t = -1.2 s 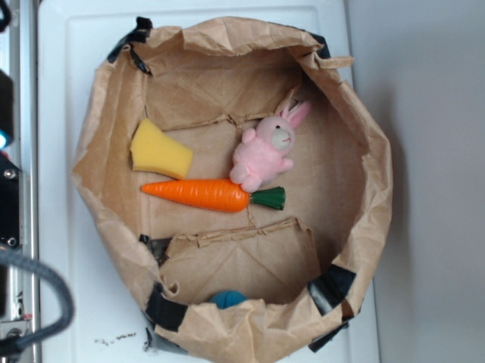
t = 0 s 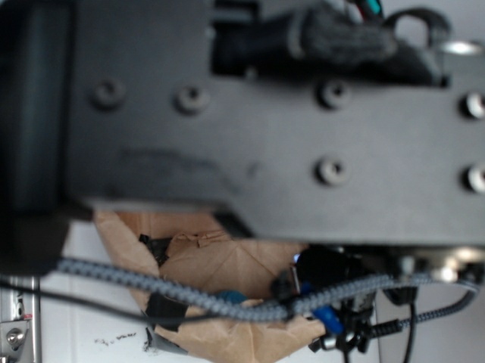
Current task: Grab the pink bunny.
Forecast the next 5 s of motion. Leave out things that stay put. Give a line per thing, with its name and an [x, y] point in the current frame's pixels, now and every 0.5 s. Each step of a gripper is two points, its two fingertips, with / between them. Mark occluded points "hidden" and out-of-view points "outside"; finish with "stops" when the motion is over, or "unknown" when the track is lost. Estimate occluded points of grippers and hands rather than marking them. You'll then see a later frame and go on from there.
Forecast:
black robot gripper: [326, 291]/[326, 223] [323, 284]/[323, 216] [309, 246]/[309, 178] [257, 180]/[257, 118] [211, 183]/[211, 123] [165, 185]/[165, 128] [197, 182]/[195, 126] [249, 178]/[244, 122] [301, 174]/[293, 119] [316, 168]/[307, 114] [299, 165]/[291, 112]

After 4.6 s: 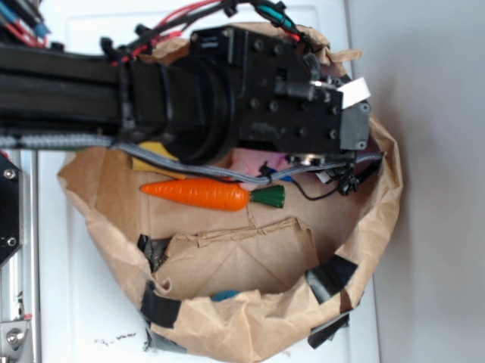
pink plush bunny: [264, 151] [263, 156] [261, 160] [260, 164] [260, 165] stops
orange toy carrot: [213, 194] [213, 196] [212, 199] [212, 201] [212, 201] [206, 203] [185, 211] [185, 210] [193, 202] [196, 200] [196, 200]
yellow sponge: [159, 151] [160, 151] [160, 150] [161, 150] [161, 150] [158, 149] [150, 147] hidden [164, 144] stops
black robot gripper: [314, 166]/[305, 113] [296, 165]/[288, 112] [277, 164]/[271, 111] [259, 163]/[253, 110] [258, 172]/[253, 115] [246, 183]/[240, 124] [191, 189]/[184, 134] [176, 191]/[171, 138] [202, 203]/[198, 145] [251, 208]/[248, 147] [284, 212]/[282, 151]

